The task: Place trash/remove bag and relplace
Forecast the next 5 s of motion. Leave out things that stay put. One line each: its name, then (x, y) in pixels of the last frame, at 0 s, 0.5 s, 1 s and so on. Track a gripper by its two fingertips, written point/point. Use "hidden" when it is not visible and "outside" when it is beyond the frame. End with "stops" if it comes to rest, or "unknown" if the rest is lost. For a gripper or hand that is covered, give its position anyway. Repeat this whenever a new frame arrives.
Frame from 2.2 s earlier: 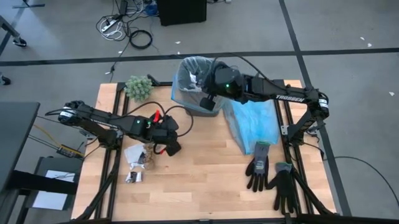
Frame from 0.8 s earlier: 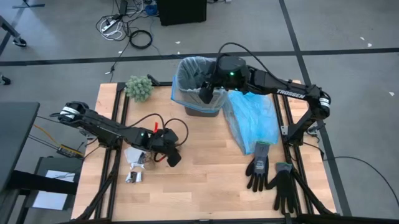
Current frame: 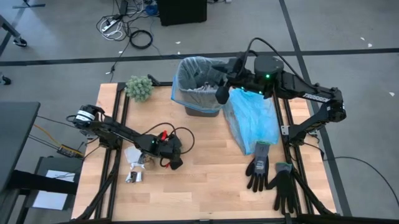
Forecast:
crumpled brown paper ball: hidden hidden (192, 139) (198, 109) (194, 76) (197, 82) (198, 85) stops
robot's left gripper: (176, 150)/(177, 152) (183, 155)/(183, 155) (193, 143)/(193, 143) (202, 107)/(202, 107) (193, 80)/(193, 80) (195, 82)/(200, 87) (185, 77)/(191, 84) (159, 93)/(165, 101) (143, 126)/(150, 132) (143, 143)/(150, 146) (140, 148)/(148, 151)
robot's right gripper: (207, 74)/(211, 66) (209, 76)/(211, 72) (222, 74)/(222, 74) (238, 76)/(238, 76) (240, 84)/(240, 84) (239, 83)/(239, 83) (223, 92)/(223, 92) (188, 118)/(188, 118) (179, 131)/(179, 131) stops

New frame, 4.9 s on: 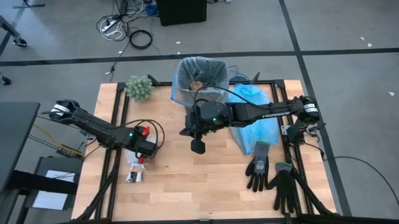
white plastic pouch: (138, 151) (139, 151) (153, 145) (165, 147) (177, 150) (178, 150) (178, 151) (180, 147) (187, 129) (195, 96) (207, 64)
long crumpled brown paper: (148, 160) (148, 160) (158, 166) (166, 168) (174, 170) stops
robot's left gripper: (139, 145)/(146, 148) (144, 152)/(149, 154) (161, 153)/(162, 153) (185, 148)/(186, 151) (176, 151)/(178, 154) (177, 154)/(178, 156) (177, 153)/(178, 156) (179, 152)/(181, 154) (185, 141)/(186, 145) (183, 136)/(185, 142) (185, 136)/(187, 141)
robot's right gripper: (179, 134)/(179, 134) (179, 132)/(179, 132) (176, 130)/(176, 130) (183, 147)/(183, 147) (184, 155)/(183, 149) (182, 150)/(182, 140) (183, 158)/(183, 150) (183, 152)/(183, 152) (189, 123)/(189, 123) (198, 86)/(198, 86) (211, 50)/(211, 50)

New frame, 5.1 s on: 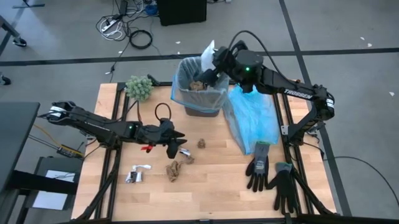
white plastic pouch: (209, 58) (205, 73) (198, 79) stops
small brown paper wad: (201, 144) (201, 144) (201, 144) (201, 144) (201, 144) (201, 144) hidden hidden hidden (204, 90) hidden
robot's left gripper: (185, 135)/(187, 141) (184, 131)/(187, 136) (184, 129)/(187, 134) (184, 134)/(185, 141) (185, 142)/(184, 149) (184, 148)/(182, 155) (184, 148)/(183, 155) (181, 147)/(182, 153) (180, 146)/(181, 152) (181, 147)/(183, 152) (189, 145)/(190, 150)
robot's right gripper: (211, 50)/(211, 50) (203, 72)/(203, 72) (200, 72)/(206, 65) (198, 116)/(198, 106) (208, 139)/(207, 130) (206, 152)/(205, 143) (202, 153)/(201, 146) (206, 151)/(206, 150) (203, 128)/(203, 128) (205, 80)/(205, 80) (206, 72)/(208, 71)

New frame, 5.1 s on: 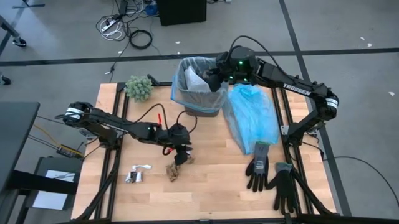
small brown paper scrap: hidden hidden hidden (179, 147) (180, 146) (181, 145) (182, 144) (182, 144) (183, 145) (184, 138) (186, 125)
robot's left gripper: (192, 145)/(193, 150) (188, 143)/(189, 148) (183, 142)/(184, 148) (176, 143)/(176, 148) (176, 143)/(176, 148) (178, 143)/(178, 147) (178, 146)/(178, 146) (181, 145)/(180, 150) (182, 141)/(181, 149) (188, 142)/(188, 147) (188, 142)/(188, 142)
robot's right gripper: (206, 73)/(208, 71) (201, 78)/(204, 74) (198, 99)/(199, 93) (200, 114)/(202, 108) (200, 117)/(201, 112) (198, 115)/(200, 111) (199, 120)/(200, 118) (204, 129)/(205, 127) (207, 130)/(208, 128) stops

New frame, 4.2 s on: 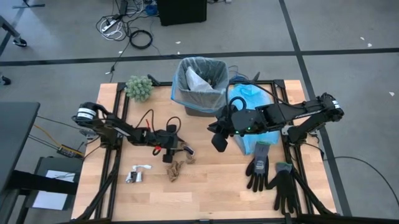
small brown paper scrap: (183, 145) (185, 133) (187, 120) (189, 108) (195, 82) hidden hidden hidden hidden hidden hidden
robot's left gripper: (185, 142)/(183, 150) (188, 144)/(188, 145) (190, 138)/(190, 139) (193, 105)/(193, 106) (193, 81)/(194, 82) (196, 77)/(201, 83) (197, 81)/(200, 90) (177, 90)/(181, 98) (173, 115)/(177, 121) (174, 125)/(177, 130) (173, 124)/(177, 129)
robot's right gripper: (207, 128)/(208, 126) (207, 128)/(208, 126) (210, 133)/(211, 131) (212, 133)/(212, 131) (211, 133)/(212, 131) (212, 131)/(212, 129) (212, 130)/(212, 128) (204, 142)/(204, 140) (195, 152)/(196, 146) (191, 159)/(192, 153) (192, 147)/(192, 144)

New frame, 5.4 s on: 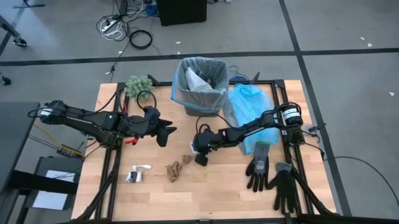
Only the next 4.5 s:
small silver and black wrapper: (194, 148) (196, 149) (195, 145) (194, 138) (189, 142) (189, 142) (188, 142) (187, 139) (183, 123) (192, 120)
robot's left gripper: (173, 123)/(177, 128) (172, 123)/(176, 129) (172, 123)/(176, 129) (172, 122)/(176, 127) (171, 121)/(176, 127) (172, 117)/(177, 123) (172, 117)/(177, 123) (171, 115)/(176, 121) (172, 115)/(178, 121) (180, 111)/(185, 116)
robot's right gripper: (194, 150)/(194, 150) (197, 156)/(197, 149) (195, 152)/(196, 141) (194, 144)/(195, 142) (194, 144)/(194, 144) (188, 145)/(189, 141) (188, 150)/(191, 142) (190, 145)/(190, 145) (183, 127)/(183, 127) (196, 88)/(196, 88)

